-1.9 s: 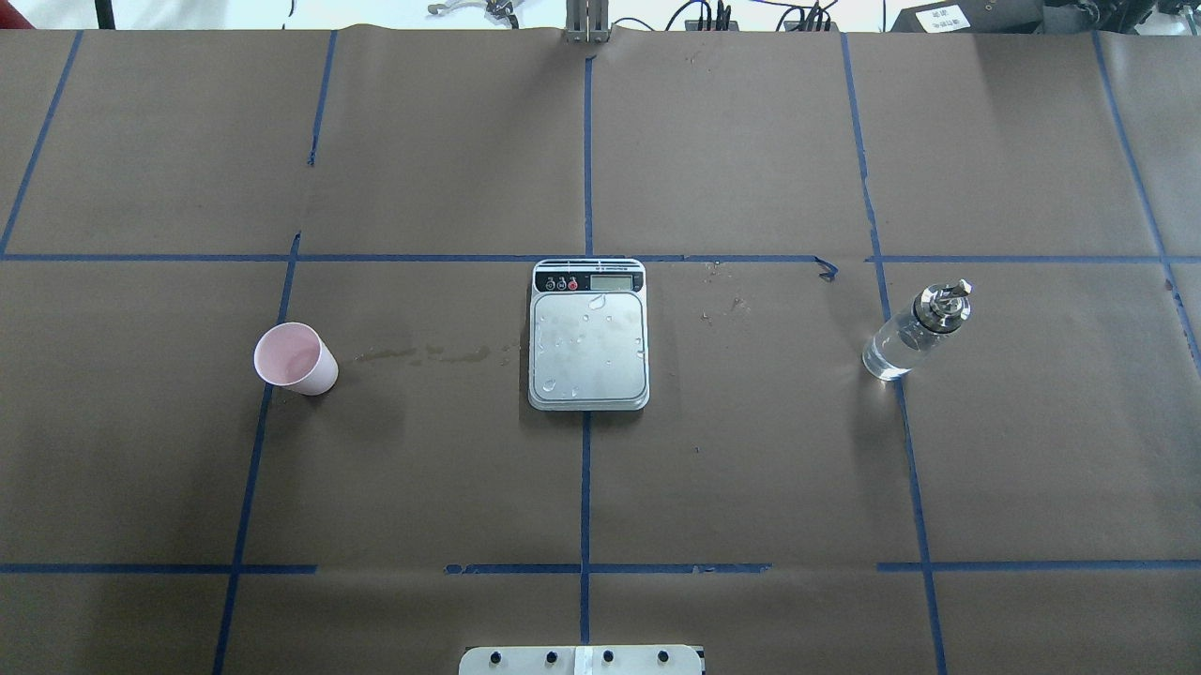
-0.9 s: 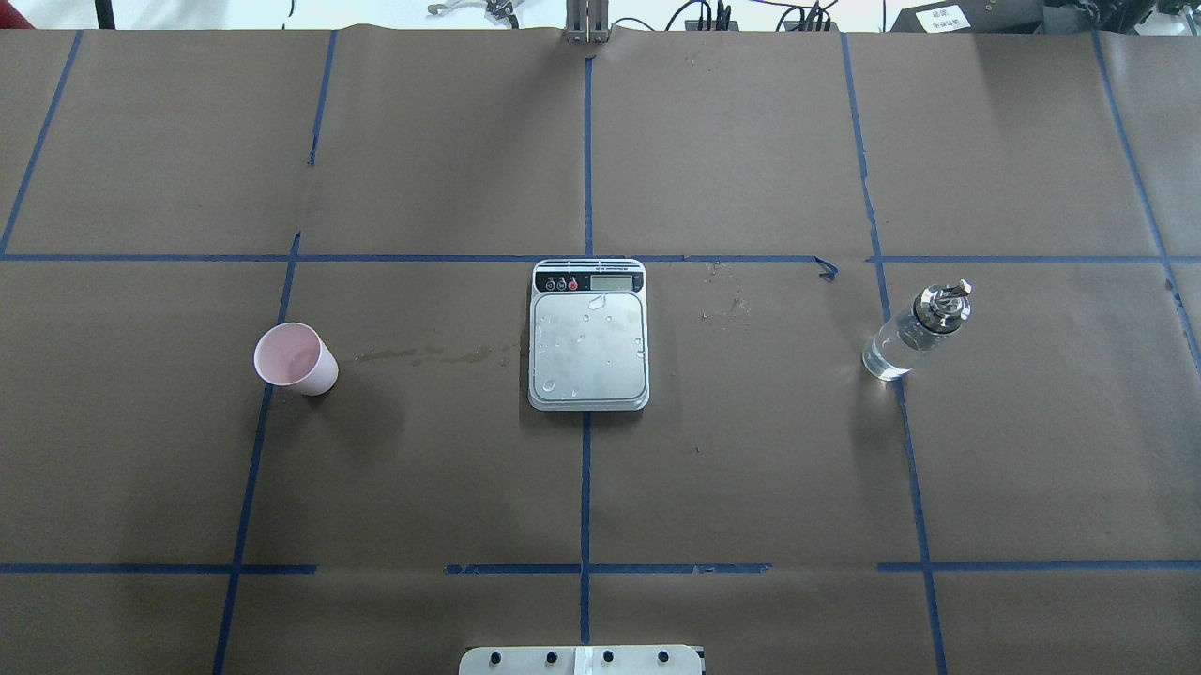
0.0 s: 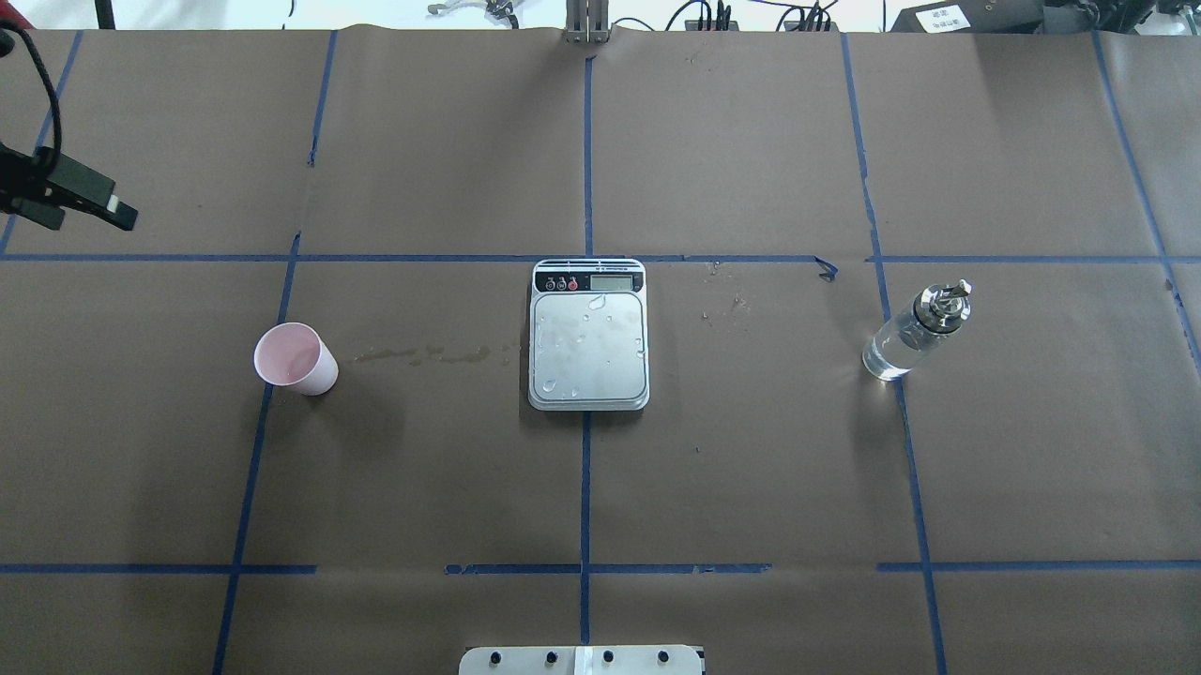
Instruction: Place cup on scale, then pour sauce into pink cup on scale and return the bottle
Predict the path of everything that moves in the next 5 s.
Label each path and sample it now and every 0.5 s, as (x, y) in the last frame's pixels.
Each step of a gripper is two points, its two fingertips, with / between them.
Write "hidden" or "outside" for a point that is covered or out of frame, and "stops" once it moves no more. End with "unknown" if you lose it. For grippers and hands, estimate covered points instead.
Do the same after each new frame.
pink cup: (297, 358) (297, 358) (297, 358) (297, 358) (297, 358) (297, 358) (302, 341) (317, 315) (429, 266) (546, 298) (575, 311)
robot's left gripper: (63, 220)/(130, 223) (162, 319)/(231, 313) (204, 357)/(272, 348) (222, 355)/(289, 345) (232, 354)/(296, 345) (252, 360)/(295, 354) (277, 361)/(285, 360) (282, 322)/(285, 322) (407, 274)/(409, 273) (530, 312)/(532, 311) (549, 331)/(552, 330)

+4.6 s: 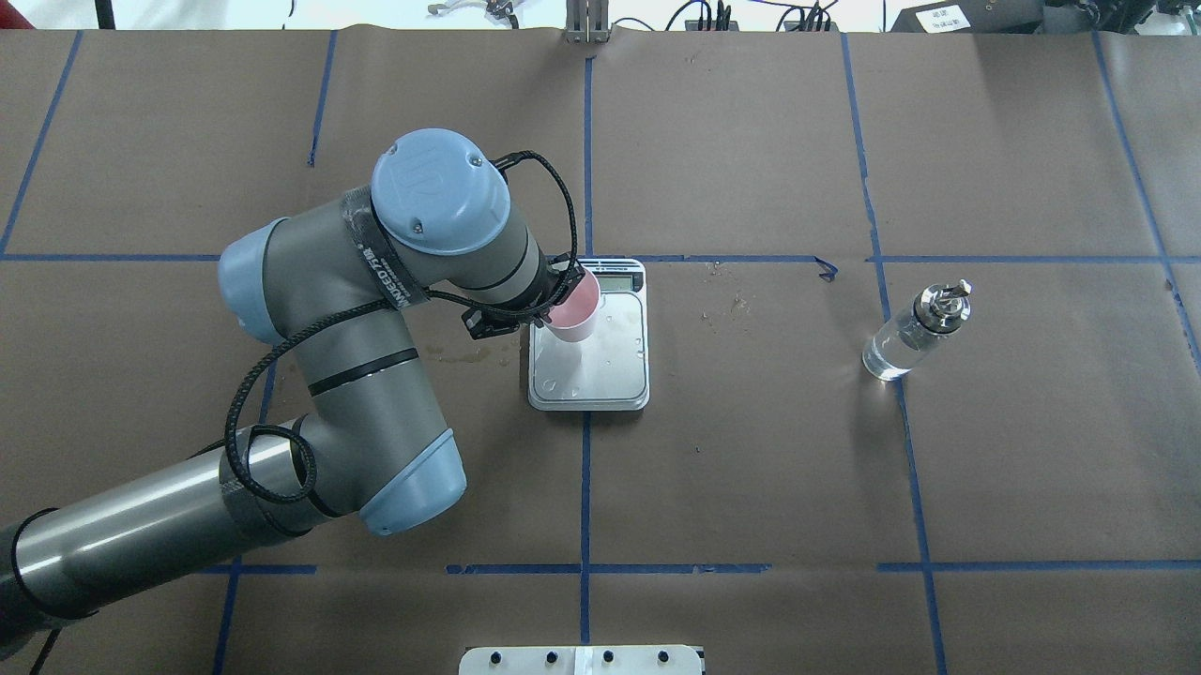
robot's left gripper: (539, 318)/(541, 317) (551, 335)/(553, 334) (542, 343)/(570, 330) (497, 304)/(577, 270) (351, 168)/(441, 131) (142, 72)/(242, 55) outside/(90, 55) outside/(16, 96) outside outside outside
robot's right gripper: outside outside outside outside outside (1075, 234)/(1156, 262) (984, 324)/(1074, 345) (916, 366)/(1004, 380) (895, 349)/(974, 360) (875, 347)/(949, 355) (874, 348)/(947, 354)

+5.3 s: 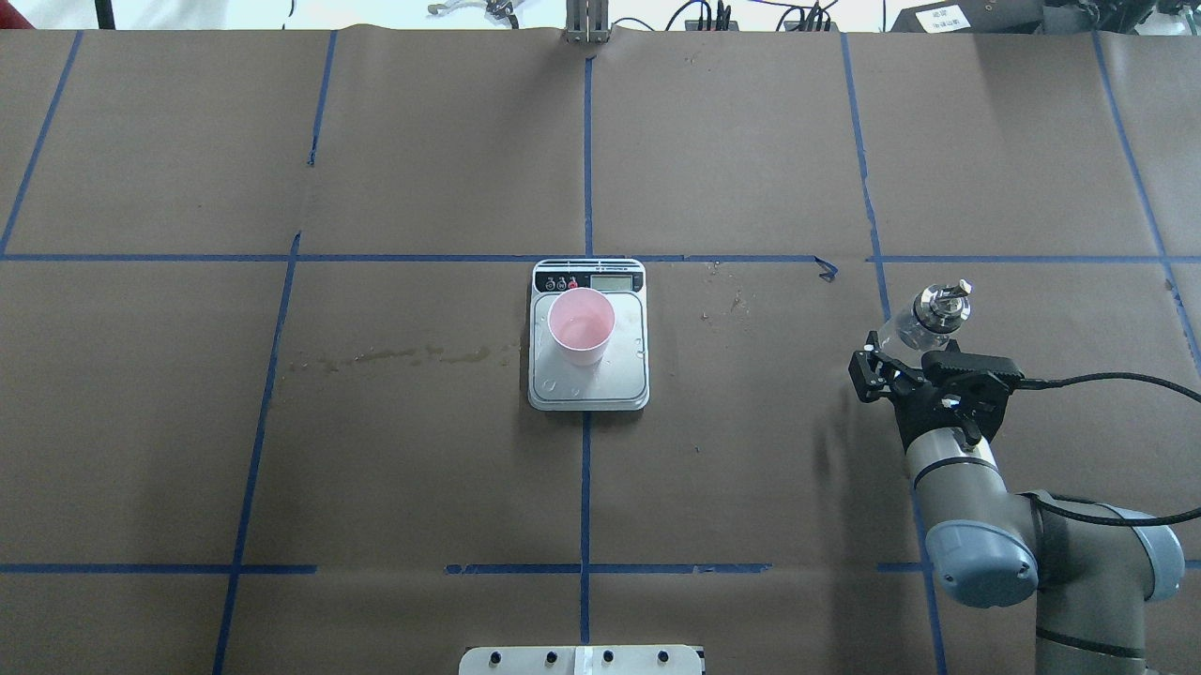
clear glass bottle with metal spout: (914, 332) (916, 322) (901, 293) (856, 255) (809, 233) (766, 263) (732, 286) (718, 276) (715, 258) (711, 263) (708, 271)
robot's right gripper: (873, 332)/(946, 340) (874, 307)/(943, 316) (863, 279)/(914, 282) (825, 236)/(881, 227) (779, 227)/(833, 203) (729, 269)/(770, 236) (715, 278)/(746, 246) (716, 266)/(734, 231) (714, 248)/(724, 213) (713, 255)/(717, 221) (712, 261)/(709, 229)

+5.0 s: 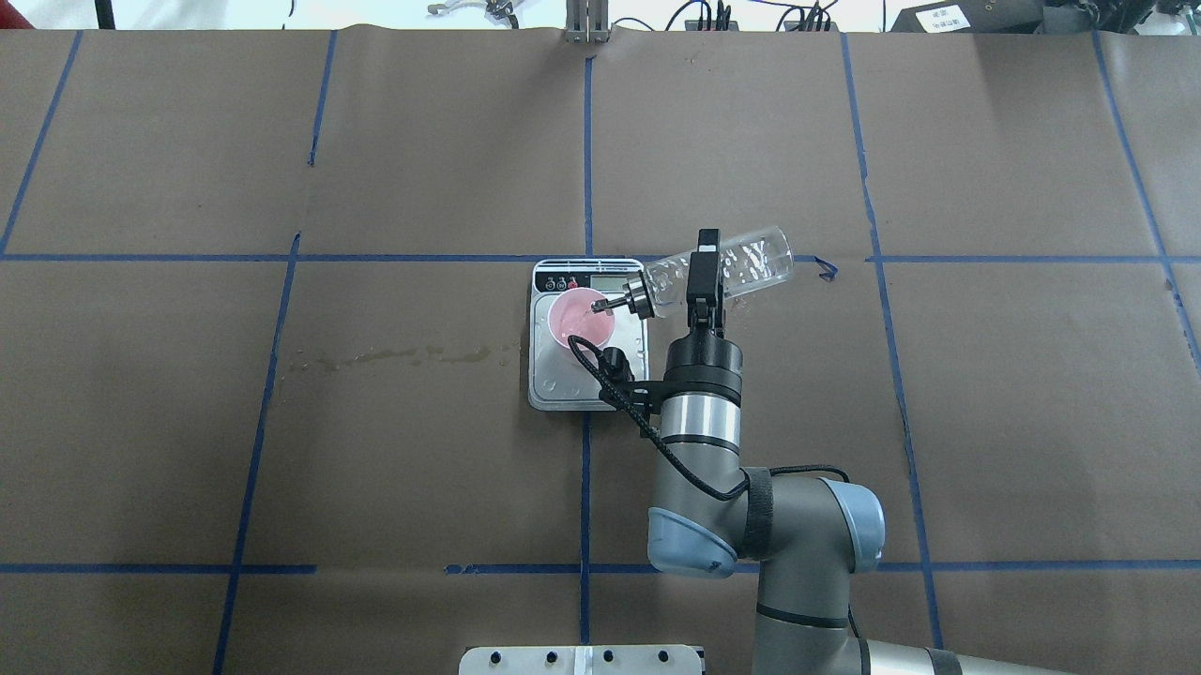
clear glass bottle with metal spout: (708, 272) (709, 262) (709, 259) (709, 263) (709, 270) (734, 275) (781, 278) (848, 274) (891, 273) (921, 275) (934, 275)
robot's right gripper: (713, 260)/(709, 229) (723, 245)/(709, 215) (717, 242)/(709, 211) (711, 250)/(715, 219) (704, 257)/(724, 227) (717, 269)/(752, 241) (754, 265)/(802, 242) (826, 258)/(878, 240) (848, 259)/(899, 248) (884, 263)/(934, 258) (896, 260)/(946, 257)

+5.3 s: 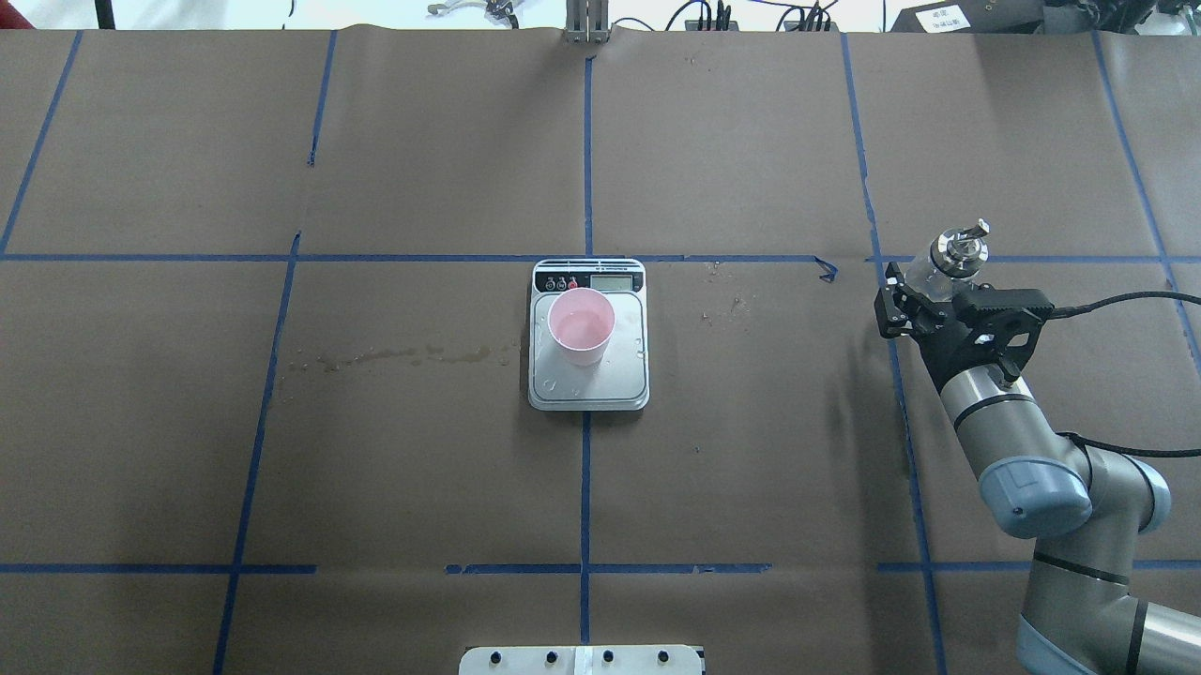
clear glass bottle with metal spout: (934, 277) (926, 286) (922, 292) (919, 298) (916, 301) (915, 304) stops
robot's right gripper: (892, 263)/(941, 262) (885, 272)/(933, 270) (881, 278)/(930, 276) (879, 283)/(928, 280) (877, 286)/(931, 283) (868, 295)/(936, 290) (872, 312)/(940, 305) (889, 335)/(956, 327) (897, 384)/(967, 371) (939, 414)/(1017, 405) (1020, 385)/(1098, 392)

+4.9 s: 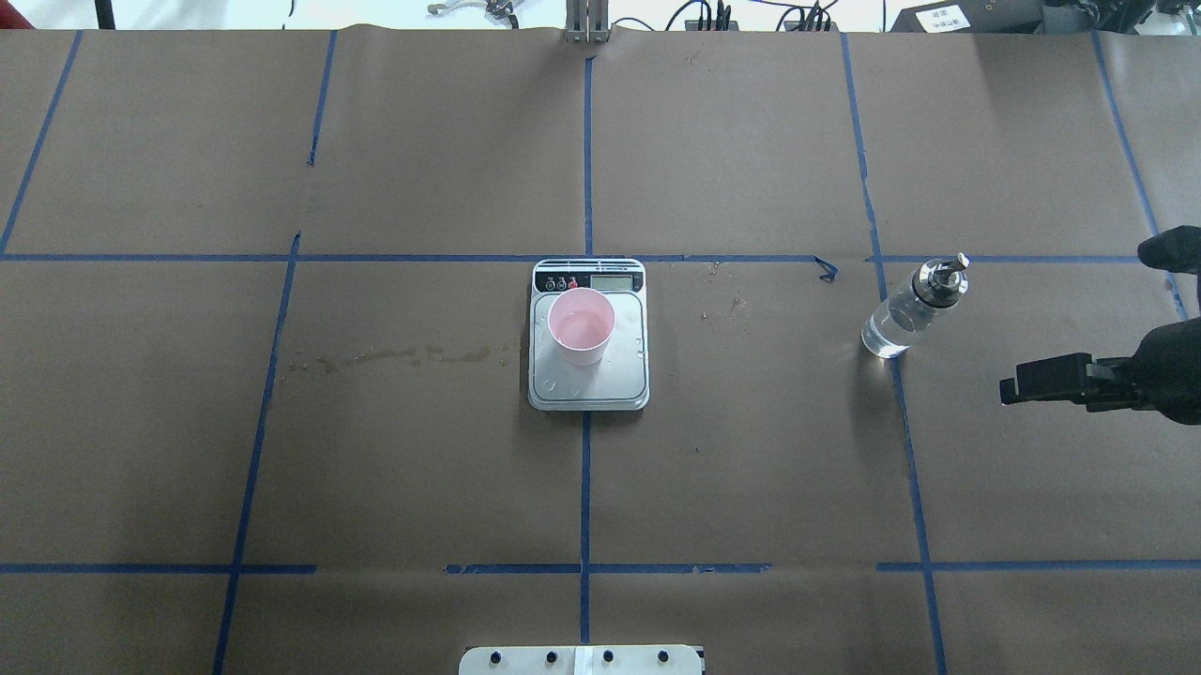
robot's right gripper: (1004, 393)/(1083, 399) (1098, 332)/(1179, 332) outside outside outside outside outside stops

